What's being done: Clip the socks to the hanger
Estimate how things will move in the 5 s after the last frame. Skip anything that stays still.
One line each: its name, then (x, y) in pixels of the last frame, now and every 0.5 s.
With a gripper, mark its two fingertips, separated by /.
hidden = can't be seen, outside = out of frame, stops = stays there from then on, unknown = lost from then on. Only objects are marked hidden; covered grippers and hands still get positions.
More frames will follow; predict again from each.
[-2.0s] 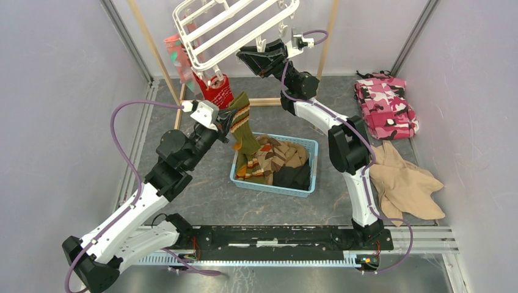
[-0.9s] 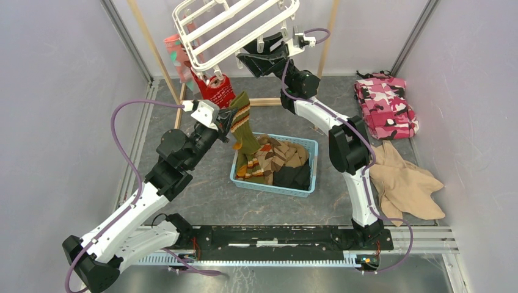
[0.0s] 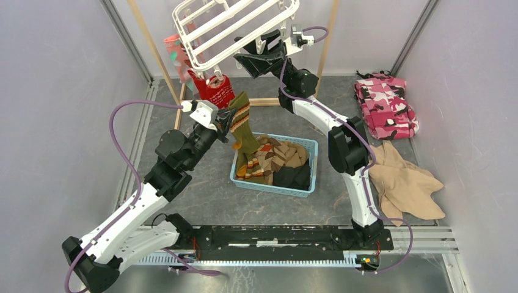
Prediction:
olive striped sock: (243, 126) (243, 126) (243, 126) (243, 126) (243, 126) (243, 120) (242, 117) (242, 114) (243, 108) (243, 104) (237, 97)
robot's left gripper: (236, 107)/(236, 107) (236, 107)/(236, 107) (235, 107)/(235, 107) (236, 107)/(236, 107) (236, 107)/(236, 107) (234, 92)/(234, 92) (232, 90)/(232, 90) (237, 84)/(237, 84) (237, 80)/(237, 80) (237, 77)/(237, 77) (235, 74)/(235, 74)
robot's right gripper: (234, 55)/(235, 39) (234, 58)/(234, 40) (233, 60)/(234, 45) (233, 56)/(234, 45) (233, 52)/(234, 49) stops

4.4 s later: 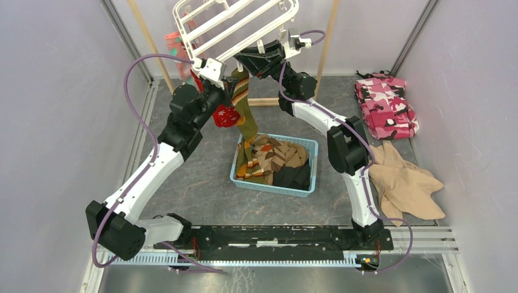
olive striped sock: (244, 105) (238, 98) (233, 92) (235, 93) (236, 94) (237, 98) (235, 107) (234, 121) (231, 132) (229, 141) (228, 141)
robot's left gripper: (238, 77)/(238, 77) (236, 74)/(236, 74) (234, 70)/(234, 70) (235, 71)/(235, 71) (233, 73)/(233, 73) (234, 77)/(234, 77) (234, 86)/(234, 86) (231, 110)/(231, 110) (225, 124)/(225, 124) (222, 128)/(222, 128) (221, 129)/(221, 129)
robot's right gripper: (235, 54)/(235, 50) (235, 54)/(235, 50) (235, 55)/(235, 50) (237, 62)/(237, 48) (245, 66)/(246, 52) (247, 68)/(248, 55) (252, 79)/(254, 66) (251, 104)/(261, 75) (235, 83)/(243, 63) (232, 78)/(242, 57) (228, 73)/(236, 51)

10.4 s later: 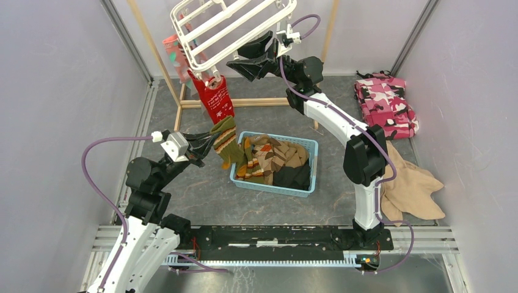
olive striped sock: (228, 142) (228, 142) (231, 139) (240, 127) (244, 125) (245, 125) (237, 105) (241, 104) (244, 99) (246, 96) (245, 93)
robot's left gripper: (221, 129)/(221, 129) (221, 129)/(221, 129) (224, 125)/(224, 125) (233, 105)/(233, 105) (239, 93)/(239, 93) (241, 93)/(241, 93) (238, 88)/(238, 88) (241, 87)/(241, 87) (241, 77)/(241, 77) stops
robot's right gripper: (228, 62)/(231, 49) (229, 58)/(230, 52) (229, 58)/(230, 53) (230, 57)/(231, 53) (231, 56)/(232, 52) (232, 58)/(233, 54) (235, 56)/(236, 52) stops

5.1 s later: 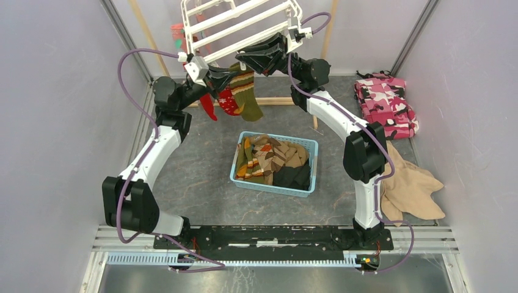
robot's left gripper: (238, 70)/(238, 70) (236, 66)/(236, 66) (236, 68)/(236, 68) (231, 70)/(237, 77) (222, 75)/(232, 86) (209, 110)/(226, 128) (224, 155)/(232, 160) (236, 164)/(243, 164) (237, 163)/(248, 164) (239, 159)/(244, 160) (245, 159)/(245, 159)
robot's right gripper: (237, 55)/(237, 51) (237, 56)/(237, 53) (236, 65)/(237, 50) (248, 81)/(251, 61) (257, 95)/(260, 76) (274, 123)/(285, 102) (287, 156)/(299, 138) (288, 164)/(301, 147) (290, 167)/(302, 151) stops

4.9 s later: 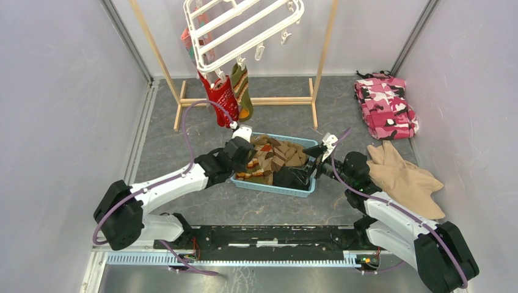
olive striped sock: (245, 159) (257, 154) (269, 150) (276, 146) (277, 146) (277, 148) (277, 155) (274, 168) (275, 173) stops
robot's left gripper: (242, 160)/(242, 160) (254, 144)/(254, 144) (264, 142)/(264, 142) (273, 137)/(273, 137) (270, 142)/(270, 142) (270, 142)/(270, 142) (264, 138)/(269, 140) (250, 152)/(265, 161) (244, 168)/(254, 181) (255, 178)/(263, 191) (261, 175)/(268, 186)
robot's right gripper: (290, 167)/(302, 151) (288, 168)/(300, 152) (287, 171)/(296, 152) (276, 171)/(284, 159) (278, 161)/(282, 158) (272, 160)/(279, 151) (275, 169)/(275, 169) (281, 166)/(281, 166) (280, 166)/(280, 166) stops

